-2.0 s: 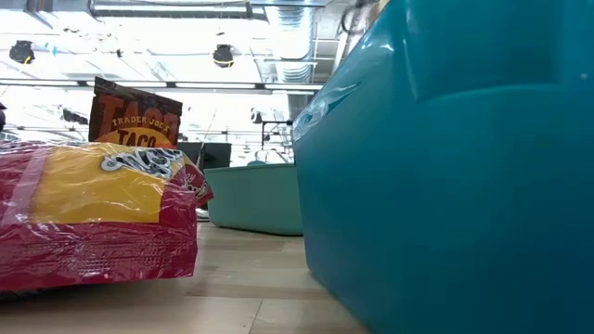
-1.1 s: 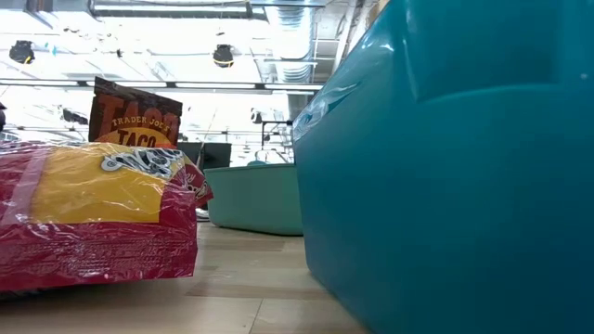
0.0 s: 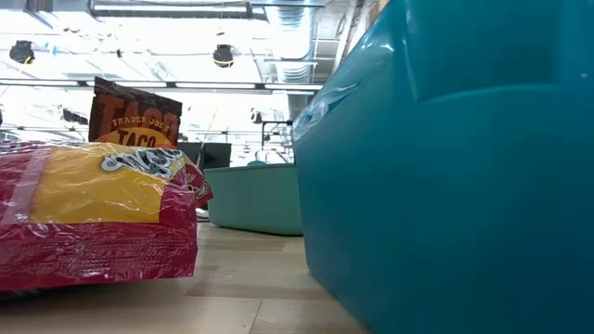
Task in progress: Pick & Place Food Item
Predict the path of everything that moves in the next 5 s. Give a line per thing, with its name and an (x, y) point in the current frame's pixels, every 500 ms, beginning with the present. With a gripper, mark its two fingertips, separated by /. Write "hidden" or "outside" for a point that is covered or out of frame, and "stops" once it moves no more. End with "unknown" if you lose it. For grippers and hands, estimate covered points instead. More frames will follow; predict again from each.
Trader Joe's taco seasoning packet: (134, 158) (134, 158) (134, 158) (134, 158) (134, 158) (134, 158) (134, 158) (133, 158) (132, 158) (134, 157) (196, 94)
robot's left gripper: outside (202, 25)/outside (171, 41)/(194, 14) (162, 84)/(190, 61) (162, 105)/(193, 86) (133, 133)/(164, 120) (136, 148)/(168, 135) (139, 147)/(163, 137) (148, 143)/(154, 141) (151, 142)/(151, 142) (192, 93)/(192, 93)

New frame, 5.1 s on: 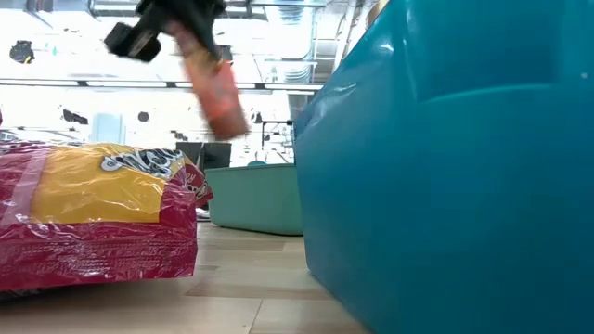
robot's left gripper: (215, 65)/(215, 65) outside outside outside outside outside outside outside outside outside outside

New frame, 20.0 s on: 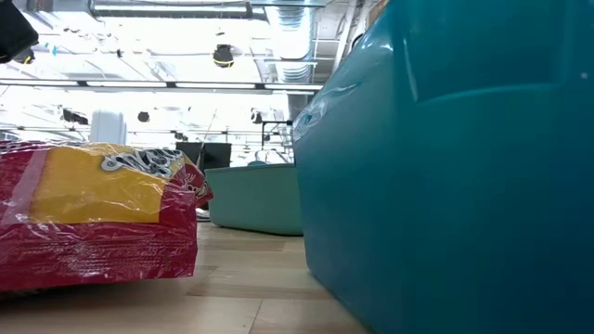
dark green food box: hidden hidden hidden (39, 45) (206, 9) (303, 1) hidden hidden hidden hidden hidden
robot's left gripper: outside outside outside outside (192, 11)/outside (297, 5)/outside (337, 47)/(346, 26) (372, 48)/(382, 27) stops
robot's right gripper: (390, 108)/(390, 109) (389, 108)/(389, 109) (388, 107)/(388, 108) (388, 107)/(388, 108) (388, 107)/(388, 108) (391, 107)/(391, 108) (403, 85)/(403, 86) (410, 33)/(410, 35) (407, 17)/(397, 31) (405, 10)/(386, 46) (405, 23)/(383, 61)

